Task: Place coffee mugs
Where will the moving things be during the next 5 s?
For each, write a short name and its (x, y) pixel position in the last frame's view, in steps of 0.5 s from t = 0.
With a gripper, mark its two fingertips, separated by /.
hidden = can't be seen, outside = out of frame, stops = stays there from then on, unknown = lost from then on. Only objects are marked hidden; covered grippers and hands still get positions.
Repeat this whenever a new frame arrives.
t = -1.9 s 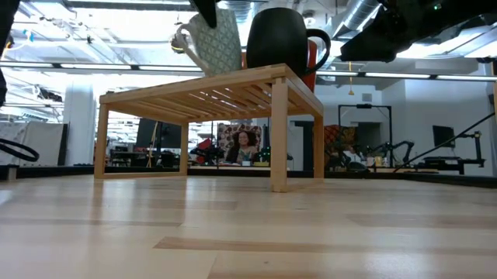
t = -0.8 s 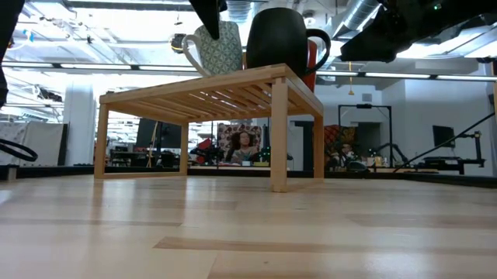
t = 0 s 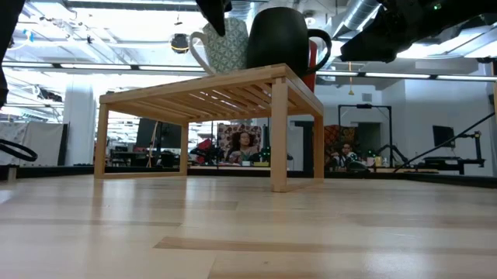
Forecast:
robot's left gripper: (221, 39)/(220, 38) (217, 41)/(215, 39) (210, 24)/(209, 21) outside outside outside outside outside outside outside outside
robot's right gripper: (341, 51)/(341, 58) (341, 51)/(341, 58) (341, 51)/(341, 58) (341, 52)/(342, 59) (341, 52)/(342, 59) (341, 52)/(342, 58) (353, 35)/(352, 44) (351, 39)/(351, 47) (351, 39)/(351, 47) (351, 39)/(350, 46) (347, 42)/(348, 47)

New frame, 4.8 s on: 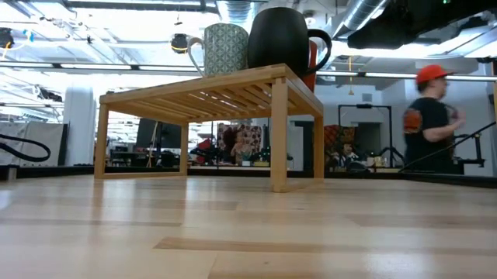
pink patterned mug: hidden hidden hidden hidden (148, 0) (185, 8) (190, 41) (189, 67) (191, 69) stops
robot's left gripper: outside outside outside outside outside outside (183, 65)/(183, 65) (177, 69)/(177, 69) (179, 74)/(180, 74) (181, 79)/(183, 78) (186, 79)/(189, 77)
robot's right gripper: (348, 40)/(349, 45) (347, 42)/(348, 48) (347, 42)/(348, 48) (347, 42)/(348, 48) (347, 42)/(348, 48) (346, 42)/(347, 48) (341, 54)/(343, 58) stops

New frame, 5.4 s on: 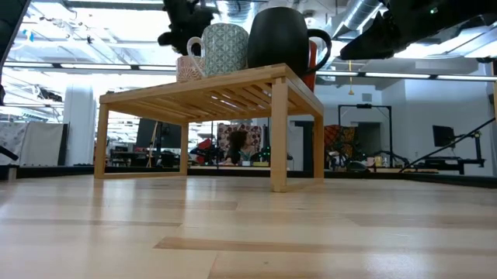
yellow and white mug: hidden hidden hidden hidden hidden hidden hidden hidden hidden (339, 48) (243, 82)
robot's left gripper: (192, 61)/(198, 59) (215, 18)/(219, 13) (195, 1)/outside (167, 6)/outside (165, 5)/outside (165, 7)/outside stops
robot's right gripper: (340, 52)/(342, 57) (340, 52)/(342, 57) (341, 49)/(342, 56) (340, 45)/(341, 52) (376, 52)/(367, 74) outside/(478, 72) outside outside outside (307, 82)/(306, 84) (239, 103)/(239, 104)

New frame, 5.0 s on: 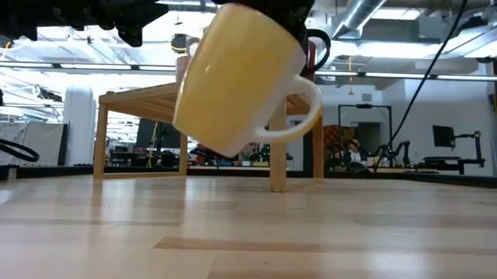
yellow and white mug: (243, 82) (241, 84) (254, 117) (240, 127) (221, 131) (209, 133) (209, 133) (209, 133) (209, 133) (209, 133) (201, 133)
robot's left gripper: (166, 9)/outside (166, 9)/outside (166, 8)/outside (166, 9)/outside (166, 9)/outside (166, 11)/(159, 2) (166, 9)/outside (177, 28)/(172, 13) (186, 50)/(187, 30) (180, 89)/(183, 75) (166, 127)/(169, 116)
robot's right gripper: (239, 103)/(239, 104) (238, 108)/(238, 109) (242, 135)/(240, 136) (227, 127)/(226, 129) (217, 97)/(217, 103) (256, 59)/(248, 68) (342, 59)/(336, 63) (339, 34)/(340, 39) (334, 58)/(336, 59) stops

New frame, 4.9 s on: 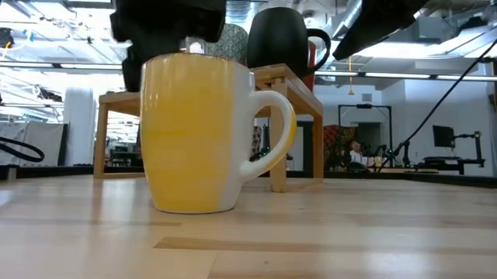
yellow and white mug: (207, 133) (171, 118) (132, 50) (151, 7) (144, 41) (162, 62) (166, 63) stops
robot's left gripper: (169, 117)/(171, 105) (158, 129)/(158, 122) (146, 51)/(146, 51) outside (139, 42)/(139, 42) (155, 66)/(155, 66) (152, 68)/(154, 67) (162, 49)/(166, 46) outside (144, 4)/(144, 4) (117, 24)/(117, 24)
robot's right gripper: (333, 58)/(335, 59) (333, 57)/(335, 59) (333, 57)/(335, 59) (333, 57)/(335, 59) (333, 57)/(335, 59) (333, 57)/(335, 59) (333, 57)/(335, 59) (333, 57)/(335, 59) (335, 55)/(337, 57) (328, 51)/(331, 54) (325, 42)/(328, 47)

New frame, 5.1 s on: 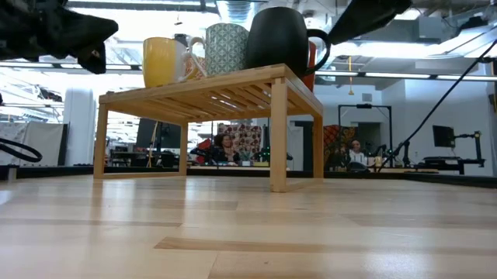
robot's left gripper: (115, 27)/(115, 27) (110, 20)/(110, 20) (110, 21)/(110, 21) (109, 58)/(109, 58) (107, 65)/(107, 65) stops
robot's right gripper: (330, 40)/(332, 44) (391, 50)/(391, 50) (362, 39)/(362, 39) (375, 84)/(375, 84) (386, 113)/(385, 114) (387, 117)/(386, 118) stops

